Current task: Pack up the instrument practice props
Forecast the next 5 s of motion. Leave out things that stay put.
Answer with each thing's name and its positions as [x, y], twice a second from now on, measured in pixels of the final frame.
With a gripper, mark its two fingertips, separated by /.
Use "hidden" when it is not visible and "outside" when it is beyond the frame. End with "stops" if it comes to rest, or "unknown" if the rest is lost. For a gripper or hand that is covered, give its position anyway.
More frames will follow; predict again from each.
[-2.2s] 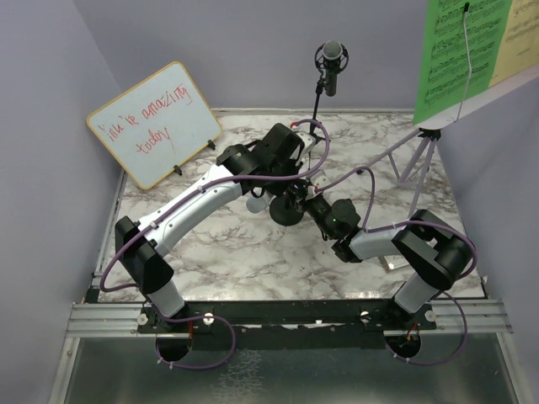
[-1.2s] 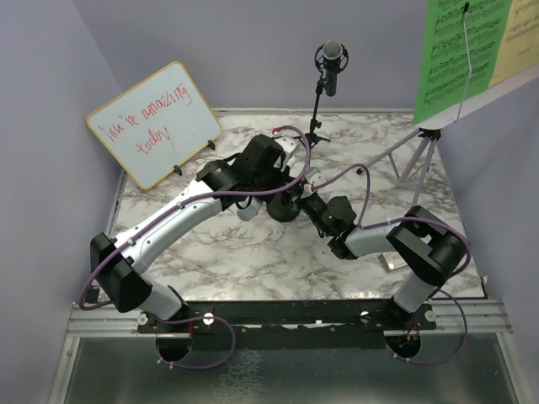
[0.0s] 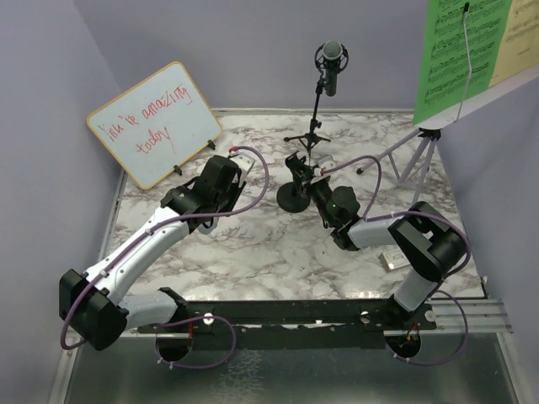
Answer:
white handheld microphone: [221, 202] hidden hidden hidden hidden hidden hidden [184, 178] [184, 178] hidden hidden
black round-base microphone stand: [294, 185] [294, 185] [294, 185] [294, 186] [293, 188] [293, 189] [293, 189] [294, 189] [294, 189] [273, 168] [251, 146]
robot's left gripper: [222, 196]/[230, 202] [196, 176]/[204, 180] [192, 177]/[198, 183] [181, 171]/[193, 181] [175, 158]/[197, 168] [220, 159]/[245, 166] [260, 175]/[282, 186] [286, 176]/[303, 187] [296, 172]/[304, 177] [291, 165]/[295, 168] [249, 129]/[253, 131]
robot's right gripper: [294, 167]/[300, 164] [294, 167]/[299, 165] [292, 169]/[298, 166] [291, 170]/[297, 167] [290, 171]/[295, 168] [286, 184]/[301, 175] [311, 193]/[332, 185] [327, 196]/[349, 193] stops

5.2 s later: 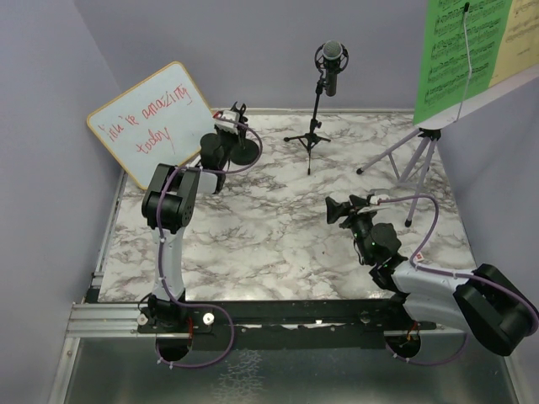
studio microphone on black tripod: [318, 103] [318, 103] [318, 103] [318, 103] [318, 105] [316, 110] [296, 140] [275, 161] [274, 166] stops
robot's left gripper: [239, 121]/[244, 123] [229, 117]/[245, 122] [219, 129]/[240, 131] [182, 138]/[213, 138] [177, 162]/[210, 163] [176, 162]/[209, 163] [193, 160]/[224, 166] [227, 166]/[252, 176] [255, 167]/[280, 179] [256, 162]/[281, 173] [268, 161]/[285, 169]
robot's right gripper: [328, 196]/[350, 194] [322, 193]/[346, 189] [303, 167]/[331, 162] [309, 129]/[335, 126] [307, 109]/[325, 107] [306, 118]/[309, 117] [285, 155]/[287, 153] [264, 176]/[267, 174] [264, 180]/[271, 175] [266, 189]/[277, 179] [283, 200]/[297, 189]

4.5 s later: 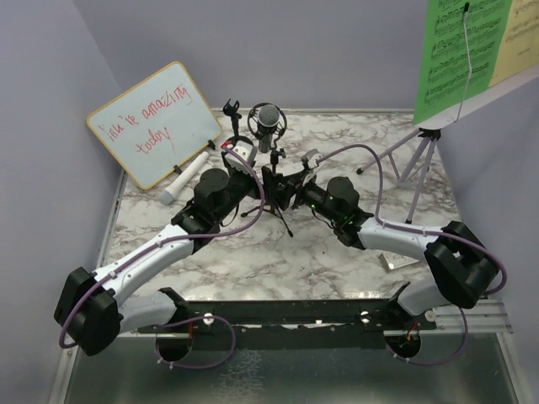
studio microphone on black tripod: [269, 165] [269, 165] [271, 167] [275, 172] [277, 173] [277, 173] [279, 172] [277, 168] stops
robot's left gripper: [256, 162]/[281, 173] [268, 162]/[285, 169] [283, 171]/[284, 172] [282, 178]/[283, 179] [283, 180]/[284, 181] [284, 177]/[285, 178] [285, 176]/[286, 177] [284, 173]/[284, 174] stops
robot's right gripper: [266, 189]/[278, 179] [284, 200]/[297, 189] [281, 213]/[292, 198] [282, 216]/[289, 201] [279, 212]/[284, 199] [279, 201]/[284, 191] [280, 201]/[282, 194] [280, 196]/[281, 189] [279, 194]/[281, 184] [283, 200]/[286, 185] [279, 196]/[281, 182]

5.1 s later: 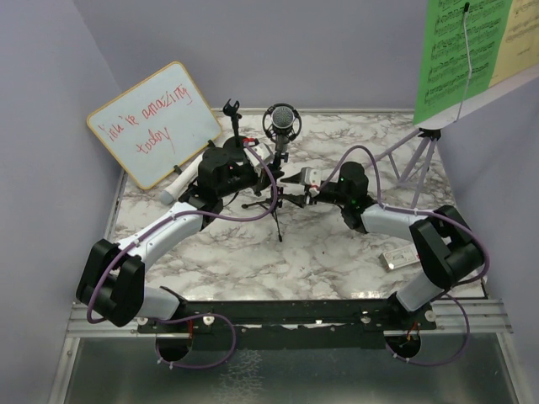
robot's left gripper: [282, 170]/[283, 171] [282, 170]/[283, 172] [282, 170]/[283, 171] [280, 168]/[281, 169] [281, 168]/[282, 169] [282, 167]/[283, 168] [280, 167]/[281, 168] [281, 167]/[282, 168] [280, 167]/[281, 168] [270, 178]/[281, 187] [253, 173]/[269, 177]
robot's right gripper: [278, 195]/[280, 181] [279, 194]/[280, 187] [279, 191]/[279, 188] [275, 189]/[276, 185] [273, 192]/[278, 179] [288, 185]/[300, 171] [284, 190]/[287, 189] [280, 181]/[282, 181] [276, 183]/[277, 183] stops

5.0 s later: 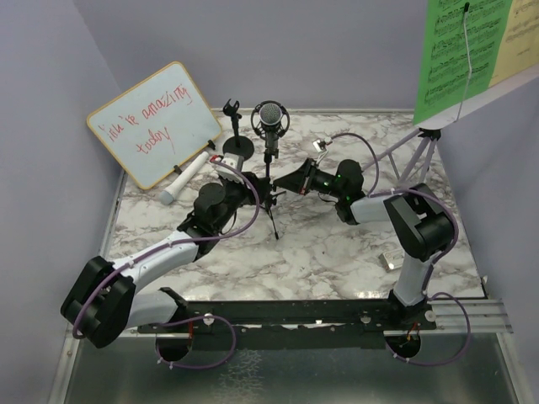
studio microphone on black tripod: [269, 164] [268, 164] [268, 168] [268, 171] [269, 175] stops
robot's left gripper: [253, 173]/[269, 177] [262, 169]/[270, 171] [266, 169]/[267, 169] [266, 174]/[273, 176] [270, 176]/[273, 177] [273, 181]/[277, 182] stops
robot's right gripper: [273, 183]/[274, 183] [273, 182]/[275, 182] [273, 186]/[276, 186] [271, 193]/[274, 194] [271, 199]/[273, 200] [269, 203]/[271, 203] [271, 204]/[272, 202] [271, 201]/[272, 196] [267, 197]/[268, 194] [275, 206]/[284, 189] [275, 206]/[286, 194]

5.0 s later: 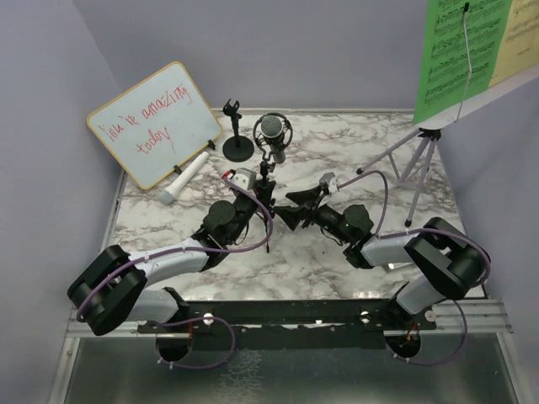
robot's right gripper: [275, 207]/[286, 194] [272, 199]/[276, 196] [272, 202]/[273, 201] [271, 201]/[271, 200] [263, 198]/[264, 195] [262, 199]/[264, 193] [271, 213]/[283, 192] [278, 201]/[284, 189] [273, 199]/[276, 191] [273, 203]/[273, 201] [272, 201]/[272, 200]

